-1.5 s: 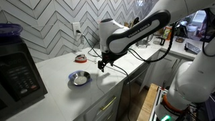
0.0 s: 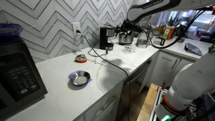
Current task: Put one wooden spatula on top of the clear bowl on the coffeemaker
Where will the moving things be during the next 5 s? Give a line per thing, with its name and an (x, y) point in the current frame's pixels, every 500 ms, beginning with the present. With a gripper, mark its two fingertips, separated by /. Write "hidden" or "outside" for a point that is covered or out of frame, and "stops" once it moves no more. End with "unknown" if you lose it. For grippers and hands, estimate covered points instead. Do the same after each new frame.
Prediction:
gripper: (125, 38)/(116, 37) (129, 30)/(121, 26) (137, 22)/(130, 19) (137, 22)/(130, 19) (133, 28)/(127, 23) (131, 26)/(127, 20) (132, 28)/(127, 23) (132, 31)/(128, 28) (129, 30)/(127, 29) (130, 31)/(127, 29) (129, 30)/(127, 30)

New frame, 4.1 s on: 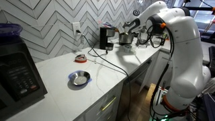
wooden spatula: (126, 31) (126, 31) (125, 31) (125, 30) (126, 28) (133, 21) (136, 15) (134, 9) (131, 6) (123, 10) (115, 15)
gripper: (130, 30)/(127, 28) (130, 31)/(127, 29) (129, 31)/(127, 29) (129, 30)/(127, 29) (129, 19)/(128, 19) (135, 7)/(134, 7) (146, 12)/(146, 11) (143, 3)/(143, 2) (140, 1)/(139, 0) (127, 11)/(127, 10) (117, 15)/(117, 14)

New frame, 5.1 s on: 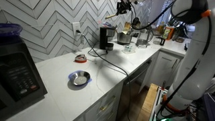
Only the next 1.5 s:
wooden spatula: (114, 15) (112, 17) (109, 19) (108, 20)
gripper: (117, 15)/(117, 15) (113, 16)/(113, 15) (111, 18)/(110, 18) (111, 21)/(110, 20)

